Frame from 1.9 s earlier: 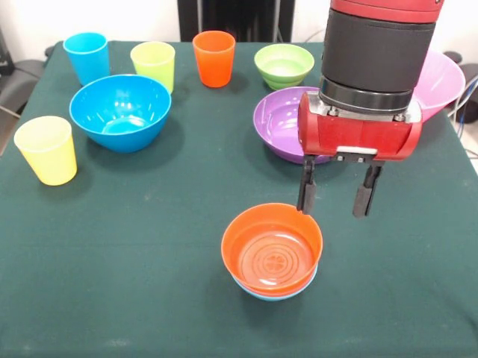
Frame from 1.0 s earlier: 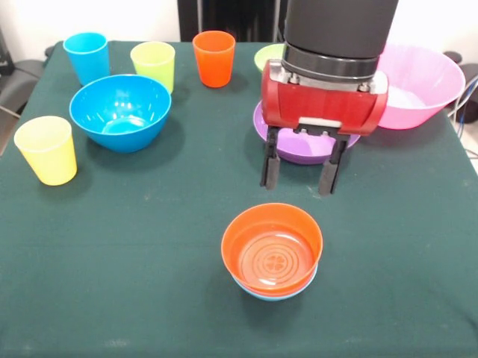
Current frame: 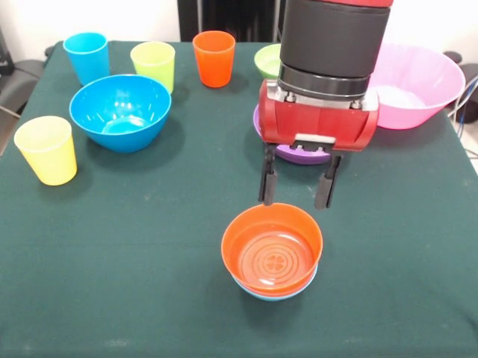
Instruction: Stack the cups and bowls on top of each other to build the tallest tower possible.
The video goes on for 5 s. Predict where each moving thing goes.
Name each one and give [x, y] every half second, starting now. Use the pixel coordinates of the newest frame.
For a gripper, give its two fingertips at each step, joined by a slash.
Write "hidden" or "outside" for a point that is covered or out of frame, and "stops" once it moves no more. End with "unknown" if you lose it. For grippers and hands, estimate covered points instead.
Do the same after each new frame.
robot gripper: [267, 204]/[321, 207] [258, 220]/[309, 223] [258, 229]/[307, 232] [261, 230]/[308, 233] [262, 230]/[309, 233] [265, 231]/[309, 233] [266, 235]/[310, 237] [267, 235]/[310, 237] [267, 226]/[313, 229] [267, 209]/[317, 213] [269, 195]/[320, 198]

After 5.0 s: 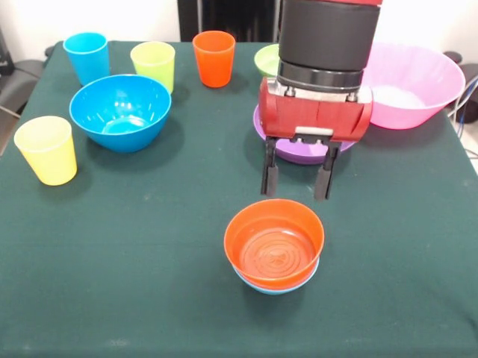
robot gripper: [269, 195]/[320, 198] [274, 175]/[322, 178] [276, 165]/[320, 166] [278, 156]/[319, 156] [284, 151]/[324, 152] [307, 151]/[347, 153] [329, 154]/[369, 155] [332, 163]/[370, 163] [328, 162]/[365, 160] [325, 159]/[362, 157] [326, 155]/[362, 153]

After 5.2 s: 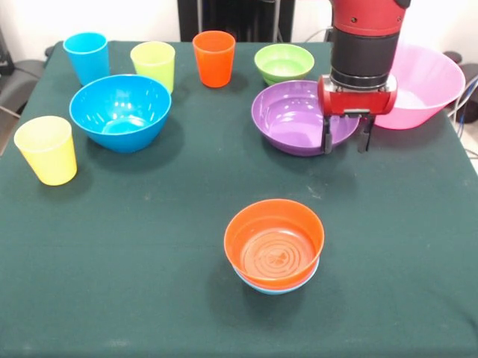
purple bowl: [305, 118] [305, 118] [305, 118] [306, 117] [307, 113] [308, 112] [308, 113] [302, 119] [300, 131] stops
robot gripper: [327, 153]/[363, 151] [335, 141]/[372, 140] [337, 128]/[375, 130] [316, 132]/[353, 135] [297, 144]/[332, 148] [297, 147]/[333, 150] [298, 146]/[333, 149] [305, 143]/[341, 146] [329, 139]/[367, 141] [329, 139]/[367, 141] [321, 142]/[357, 145]

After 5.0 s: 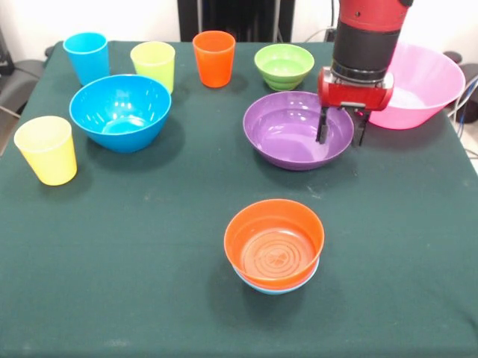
purple bowl: [298, 131] [296, 131] [296, 131] [296, 131] [296, 131] [295, 131] [289, 133] [284, 134] [282, 134] [278, 135] [274, 139]
robot gripper: [321, 142]/[357, 145] [314, 154]/[348, 157] [314, 154]/[348, 157] [314, 154]/[348, 157] [314, 154]/[348, 157] [316, 154]/[347, 156] [319, 154]/[340, 155] [318, 152]/[336, 154] [317, 152]/[334, 154] [316, 150]/[330, 152] [314, 146]/[328, 149]

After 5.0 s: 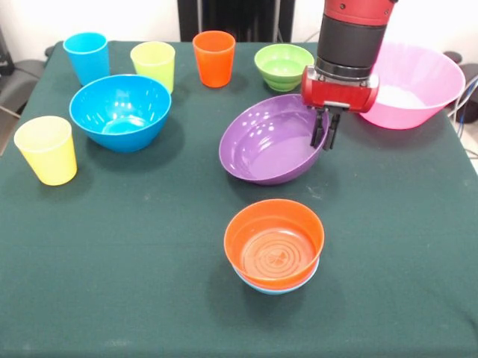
purple bowl: [274, 139] [280, 133] [290, 112] [277, 87] [256, 79] [242, 90] [241, 111] [267, 155] [276, 180] [271, 187] [268, 187]
robot gripper: [314, 146]/[328, 149] [320, 139]/[332, 142] [331, 118]/[344, 121] [320, 95]/[333, 100] [302, 87]/[315, 98] [295, 95]/[306, 114] [299, 117]/[310, 139] [321, 167]/[336, 182] [328, 195]/[345, 207] [324, 203]/[341, 215] [321, 204]/[337, 216]

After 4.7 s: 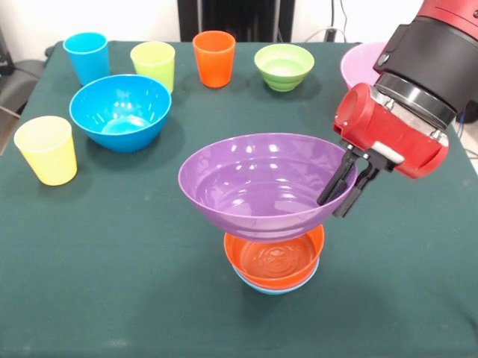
purple bowl: [267, 187] [268, 187] [263, 169] [258, 160] [264, 174] [290, 199] [308, 214] [307, 217] [295, 217] [285, 217] [285, 217]
robot gripper: [321, 204]/[338, 216] [321, 204]/[337, 216] [311, 191]/[326, 202] [304, 187]/[317, 196] [311, 202]/[325, 211] [337, 225]/[352, 233] [356, 238]/[372, 245] [355, 241]/[371, 248] [344, 243]/[360, 250] [334, 244]/[350, 251] [334, 244]/[350, 251]

